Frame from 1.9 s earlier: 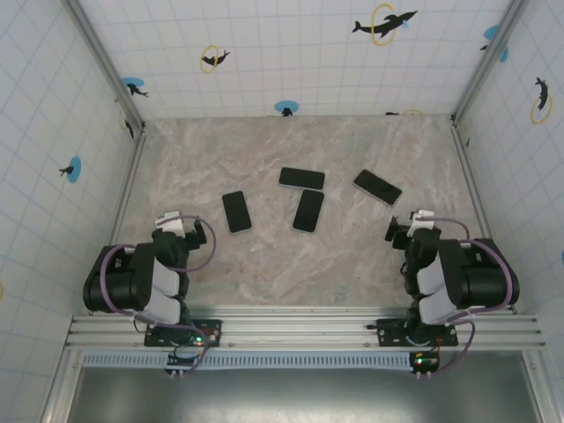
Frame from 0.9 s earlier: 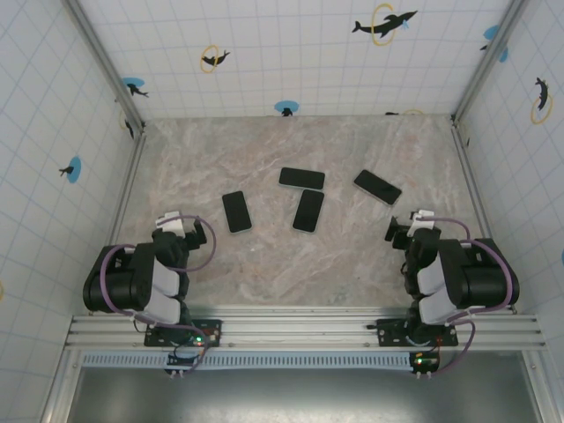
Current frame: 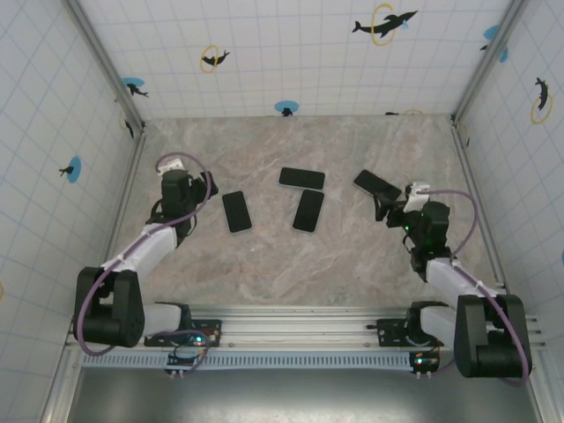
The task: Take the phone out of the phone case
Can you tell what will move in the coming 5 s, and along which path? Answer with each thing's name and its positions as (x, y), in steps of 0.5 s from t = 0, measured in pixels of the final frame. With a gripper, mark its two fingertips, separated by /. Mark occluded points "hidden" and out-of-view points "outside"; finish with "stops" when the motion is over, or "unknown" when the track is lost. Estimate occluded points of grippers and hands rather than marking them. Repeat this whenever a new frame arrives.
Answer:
black smartphone: (237, 211) (237, 211) (237, 211) (237, 211) (234, 209) (239, 198) (255, 187) (264, 184) (268, 183) (275, 168) (273, 158)
light blue phone case: (237, 211) (237, 211) (237, 211) (237, 211) (234, 209) (239, 198) (255, 187) (264, 184) (268, 183) (275, 168) (273, 158)
left gripper: (209, 172)/(181, 174) (242, 190)/(218, 195) (254, 205)/(219, 212) (252, 208)/(221, 215) (246, 206)/(220, 213) (251, 193)/(226, 199) (268, 181)/(242, 188) (277, 178)/(251, 186) (281, 170)/(258, 179) (264, 148)/(257, 154) (268, 138)/(264, 145)
right gripper: (375, 196)/(401, 194) (330, 208)/(351, 203) (316, 222)/(324, 211) (313, 220)/(319, 210) (310, 219)/(316, 210) (297, 214)/(303, 208) (278, 206)/(284, 199) (276, 199)/(280, 191) (278, 197)/(281, 188) (283, 181)/(286, 183) (280, 172)/(284, 179)

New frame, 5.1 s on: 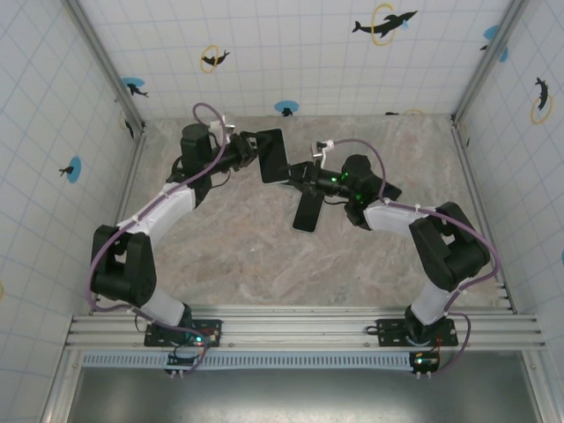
black smartphone: (272, 156) (276, 149) (279, 141) (279, 136) (281, 143) (276, 136) (276, 134) (279, 134) stops
light blue phone case: (272, 156) (276, 149) (279, 141) (279, 136) (281, 143) (276, 136) (276, 134) (279, 134) stops
left gripper: (271, 137)/(266, 144) (271, 133)/(267, 140) (272, 126)/(269, 133) (270, 122)/(268, 129) (272, 130)/(269, 136) (266, 124)/(264, 130) (266, 123)/(264, 129) (268, 124)/(266, 130) (271, 126)/(268, 131) stops
right gripper: (279, 171)/(283, 178) (282, 163)/(283, 176) (289, 160)/(290, 173) (295, 167)/(296, 178) (298, 175)/(298, 185) (287, 167)/(288, 174) (281, 162)/(282, 167) (277, 158)/(278, 163) (279, 158)/(278, 163) (279, 160)/(279, 165) (285, 161)/(285, 167)

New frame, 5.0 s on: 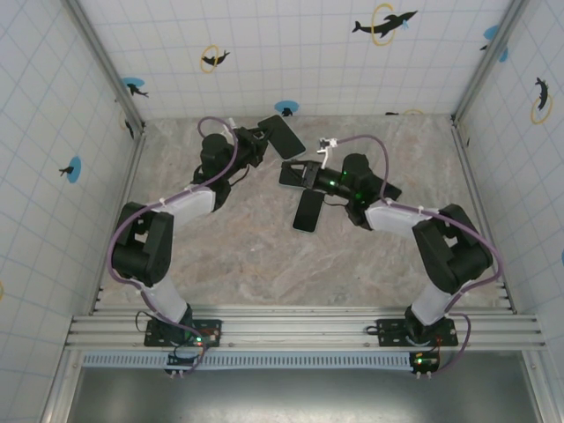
black smartphone: (282, 137) (284, 135) (286, 141) (284, 144) (273, 138) (278, 136) (279, 135) (283, 134) (286, 140) (284, 153) (280, 178)
light blue phone case: (282, 137) (284, 135) (286, 141) (284, 144) (273, 138) (278, 136) (279, 135) (283, 134) (286, 140) (284, 153) (280, 178)
left gripper: (271, 128)/(269, 133) (274, 120)/(271, 130) (281, 123)/(278, 132) (281, 126)/(279, 133) (262, 126)/(263, 132) (265, 128)/(266, 134) (265, 126)/(267, 133) (264, 124)/(266, 130) (259, 118)/(265, 127) (251, 106)/(267, 122) (261, 136)/(273, 154)
right gripper: (285, 161)/(285, 167) (305, 167)/(304, 173) (302, 169)/(290, 177) (298, 170)/(282, 180) (292, 167)/(290, 176) (291, 163)/(288, 170) (292, 160)/(289, 168) (297, 159)/(293, 165) (300, 160)/(299, 166) (300, 165)/(304, 173) (301, 183)/(303, 189)

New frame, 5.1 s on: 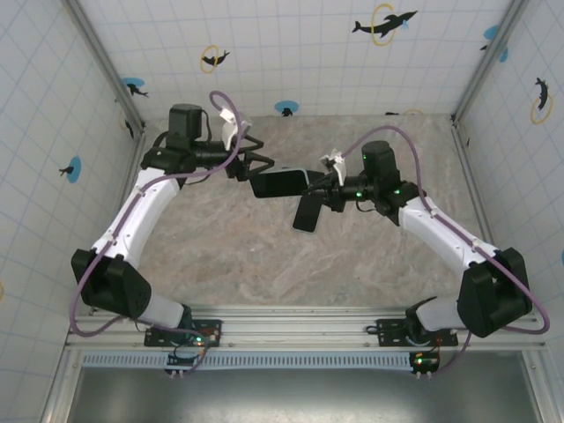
black smartphone: (279, 183) (274, 193) (273, 193) (273, 194) (278, 179) (287, 155) (294, 139) (298, 135) stops
light blue phone case: (279, 183) (274, 193) (273, 193) (273, 194) (278, 179) (287, 155) (294, 139) (298, 135) stops
left gripper: (264, 144)/(274, 162) (281, 174)/(286, 188) (283, 176)/(287, 187) (284, 179)/(287, 187) (285, 165)/(287, 171) (285, 138)/(285, 145) (286, 122)/(285, 128) stops
right gripper: (301, 187)/(303, 193) (298, 191)/(300, 197) (297, 190)/(299, 197) (296, 188)/(297, 196) (301, 185)/(300, 193) (310, 181)/(308, 187) (314, 176)/(310, 181) (310, 169)/(307, 175) (307, 163)/(303, 168) (304, 164)/(299, 169) (310, 165)/(304, 171)

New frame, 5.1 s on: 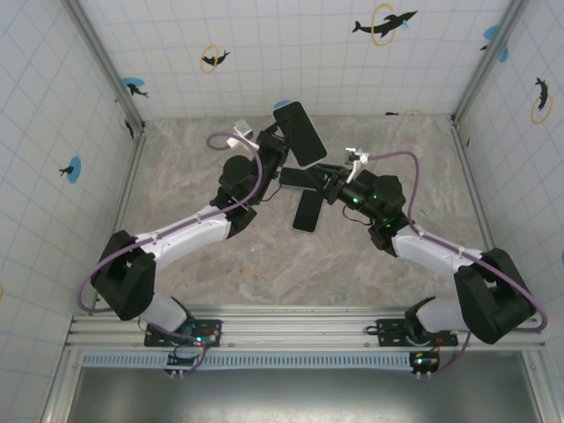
black smartphone: (300, 135) (289, 128) (289, 128) (289, 130) (292, 134) (294, 138) (292, 136) (290, 133) stops
light blue phone case: (300, 135) (289, 128) (289, 128) (289, 130) (292, 134) (294, 138) (292, 136) (290, 133) stops
left gripper: (287, 119)/(287, 125) (282, 109)/(281, 116) (286, 107)/(284, 114) (288, 109)/(285, 116) (291, 112)/(288, 119) (294, 115)/(291, 123) (292, 113)/(289, 120) (290, 110)/(287, 117) stops
right gripper: (312, 165)/(305, 171) (312, 158)/(307, 170) (308, 155)/(302, 167) stops

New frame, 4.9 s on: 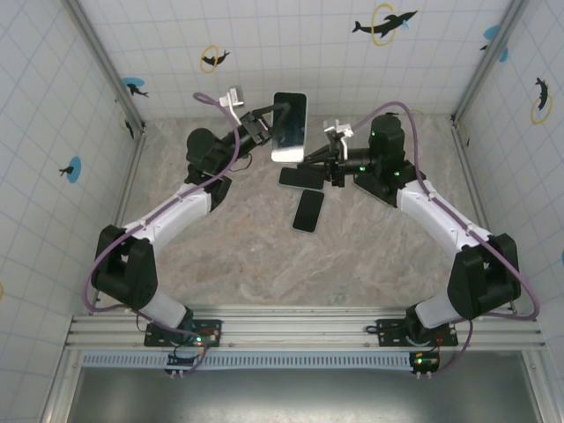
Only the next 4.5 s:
black smartphone: (289, 127) (302, 137) (298, 135) (291, 133) (289, 133) (288, 134) (288, 133) (290, 132) (292, 131) (299, 124)
light blue phone case: (289, 127) (302, 137) (298, 135) (291, 133) (289, 133) (288, 134) (288, 133) (290, 132) (292, 132) (299, 127)
left gripper: (288, 106)/(285, 113) (304, 114)/(300, 121) (298, 112)/(295, 119) (287, 111)/(285, 118) (285, 112)/(283, 119) (285, 113)/(282, 120) (285, 112)/(282, 119) (285, 110)/(283, 117) (287, 110)/(285, 117) (287, 119)/(286, 128)
right gripper: (303, 159)/(297, 166) (312, 147)/(308, 159) (313, 147)/(310, 157) (311, 148)/(307, 155) (310, 148)/(306, 155) (311, 149)/(309, 154) (310, 149)/(308, 157) (310, 150)/(307, 162) (312, 146)/(308, 161) (317, 141)/(312, 155)

